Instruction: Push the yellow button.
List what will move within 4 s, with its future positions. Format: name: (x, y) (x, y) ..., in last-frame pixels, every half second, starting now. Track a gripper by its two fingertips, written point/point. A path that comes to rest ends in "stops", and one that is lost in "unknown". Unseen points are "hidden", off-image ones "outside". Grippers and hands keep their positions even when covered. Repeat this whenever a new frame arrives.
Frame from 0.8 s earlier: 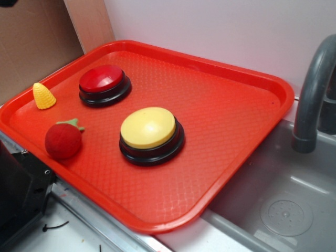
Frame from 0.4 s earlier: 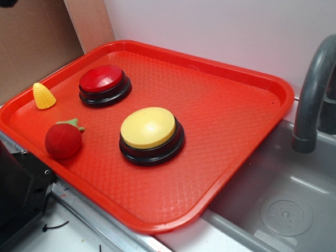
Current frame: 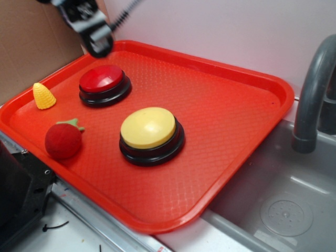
robot's right gripper: (99, 38)/(117, 60) (160, 99)/(170, 130) (162, 101)/(169, 132) (149, 117)/(156, 150) (147, 117)/(155, 148) (147, 89)/(155, 121) (134, 76)/(144, 107) (123, 61)/(134, 90) (122, 47)/(132, 74)

